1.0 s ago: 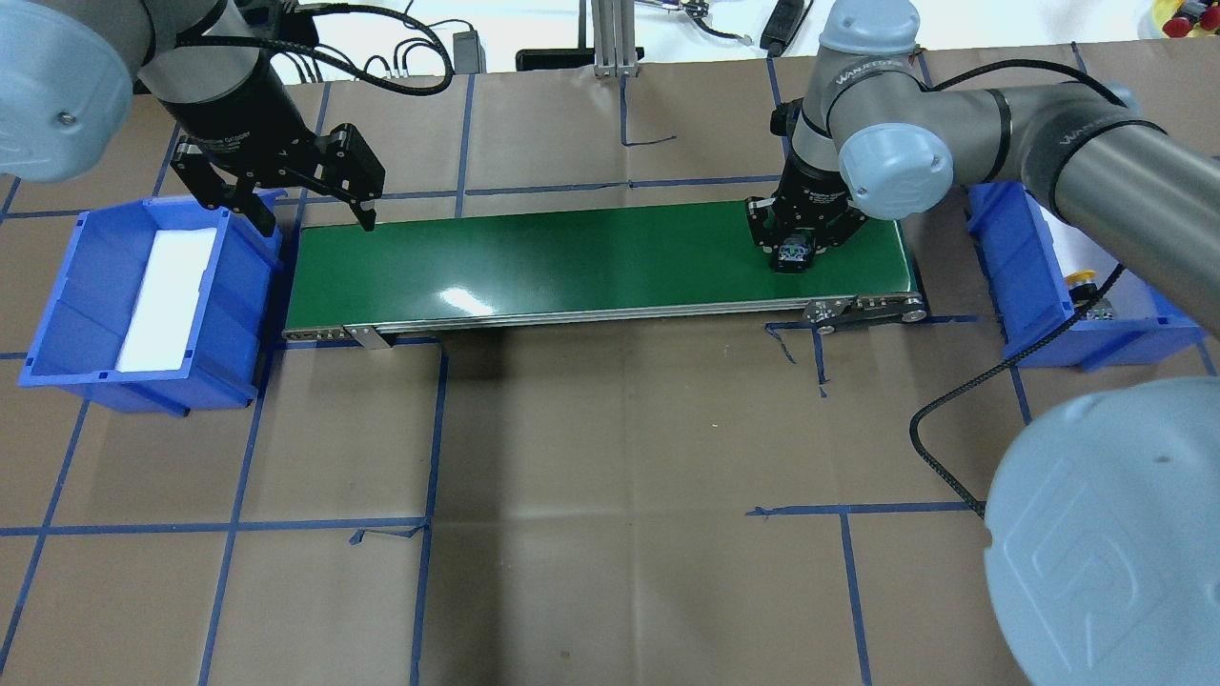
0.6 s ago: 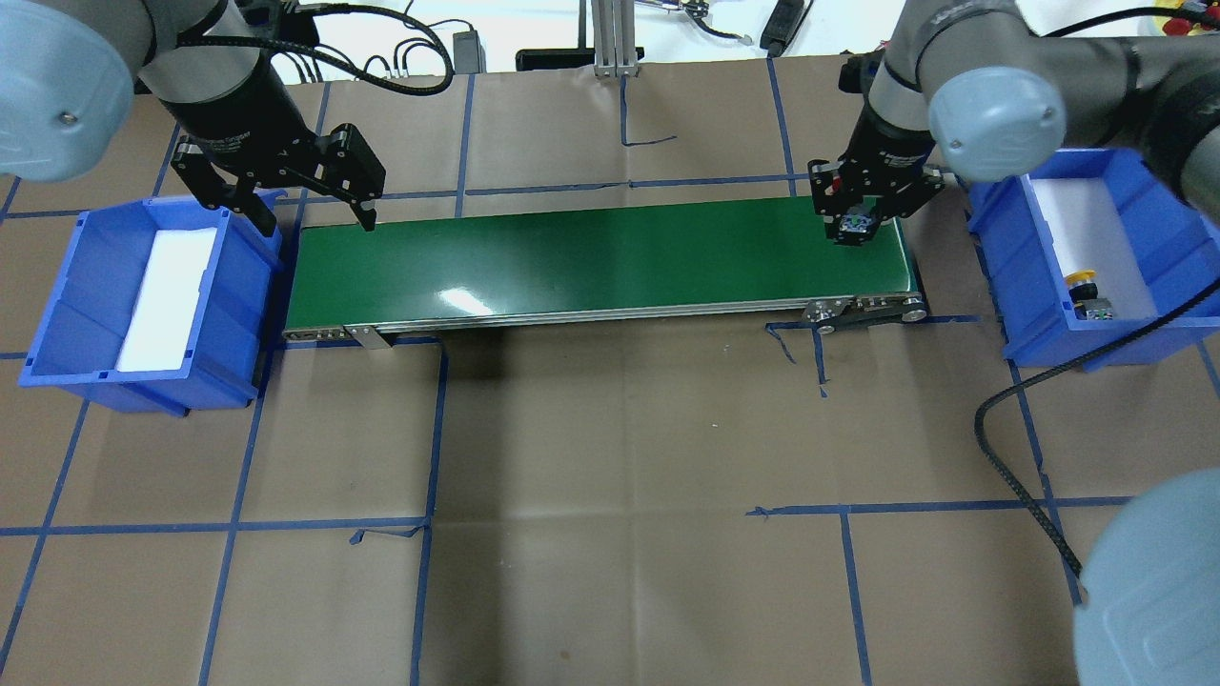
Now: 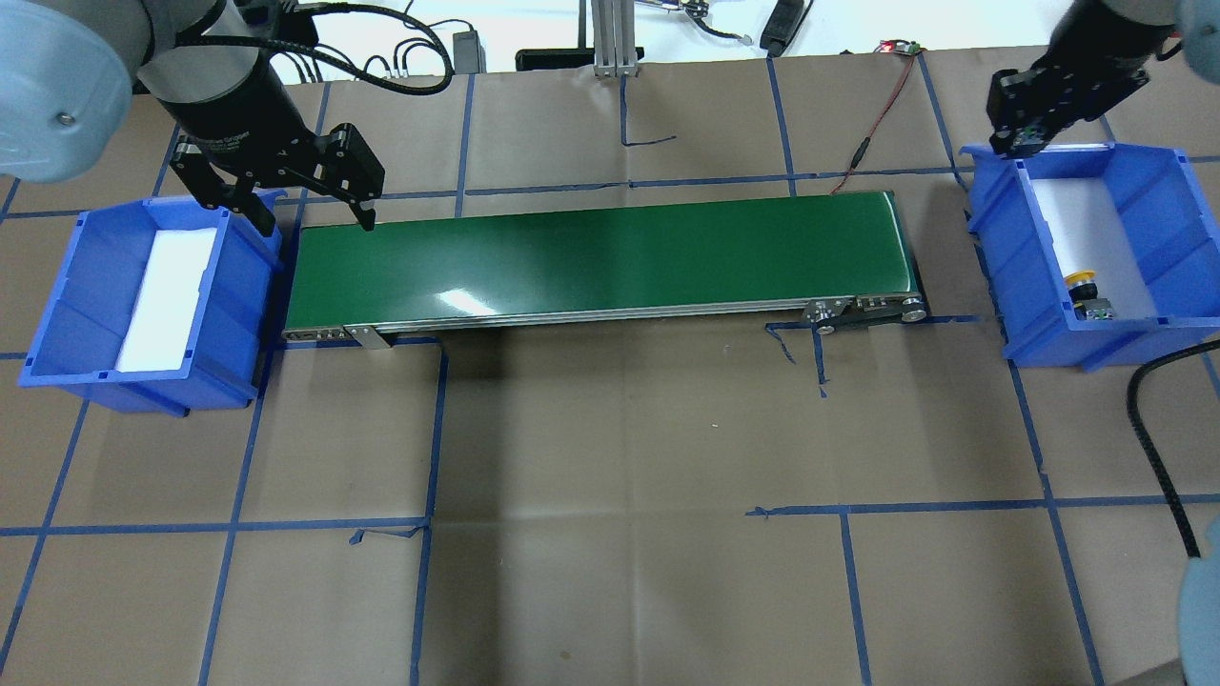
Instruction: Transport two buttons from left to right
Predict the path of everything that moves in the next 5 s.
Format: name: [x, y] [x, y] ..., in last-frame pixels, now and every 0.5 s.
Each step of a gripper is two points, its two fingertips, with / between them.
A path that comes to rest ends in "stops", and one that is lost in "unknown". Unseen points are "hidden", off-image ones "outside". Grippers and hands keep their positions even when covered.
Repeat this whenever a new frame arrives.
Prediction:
red-capped push button: [1020, 133] [1069, 163] [1083, 189] [1068, 211] [1065, 225] stops
robot's right gripper: [1004, 147]/[1040, 143] [1083, 185]/[1113, 181] [1075, 209]/[1104, 207] [1055, 234]/[1082, 233] [1056, 245]/[1084, 244] [1055, 226]/[1116, 224] [1110, 145]/[1191, 141] [1034, 123]/[1137, 132] [904, 207]/[1014, 219] [866, 236]/[975, 249] [841, 245]/[949, 256]

